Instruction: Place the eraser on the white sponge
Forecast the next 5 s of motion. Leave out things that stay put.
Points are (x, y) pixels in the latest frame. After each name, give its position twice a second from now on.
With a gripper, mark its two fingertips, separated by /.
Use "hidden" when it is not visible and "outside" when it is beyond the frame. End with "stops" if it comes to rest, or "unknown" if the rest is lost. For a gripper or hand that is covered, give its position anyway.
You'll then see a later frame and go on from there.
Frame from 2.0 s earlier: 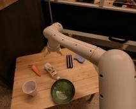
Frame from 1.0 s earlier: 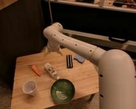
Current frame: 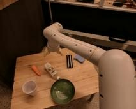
robot's right gripper: (60, 55)/(45, 56) (60, 55)/(46, 56) (67, 51)/(53, 52) (71, 52)/(58, 53) (70, 59)/(58, 59) (74, 60)/(61, 60) (73, 58)/(61, 59) (74, 60)/(62, 61) (73, 60)/(62, 61) (73, 61)/(62, 62) (70, 62)/(65, 62)

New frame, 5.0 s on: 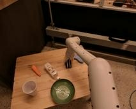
black and white striped eraser: (68, 62) (69, 58) (70, 55) (71, 51) (77, 47) (81, 53) (82, 59) (81, 57) (82, 58) (80, 58) (79, 60)
robot's right gripper: (70, 62)/(65, 62) (68, 62)/(66, 62) (69, 59)/(67, 59) (71, 50)/(68, 50) (76, 47)/(74, 46) (80, 53)/(78, 53) (80, 58)/(78, 57) (80, 56)/(78, 56) (81, 58)/(79, 57) (79, 58)/(77, 57) (78, 59)/(76, 59)

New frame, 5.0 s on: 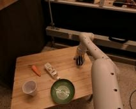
black and white striped eraser: (79, 60) (80, 60) (80, 61) (80, 63) (80, 63) (80, 63) (80, 63) (81, 63) (80, 60) (80, 56) (81, 58)
robot's right gripper: (78, 59)/(76, 59) (83, 61)/(74, 60) (84, 60)/(73, 58) (84, 60)/(73, 58) (86, 59)/(75, 55) (86, 59)/(74, 55) (86, 63)/(74, 62) (83, 63)/(77, 63) (80, 60)/(79, 60) (79, 57)/(78, 57) (79, 59)/(78, 59)

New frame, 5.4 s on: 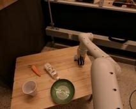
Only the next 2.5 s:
robot's right gripper: (79, 59)/(78, 59) (82, 60)/(75, 60) (85, 60)/(73, 59) stops

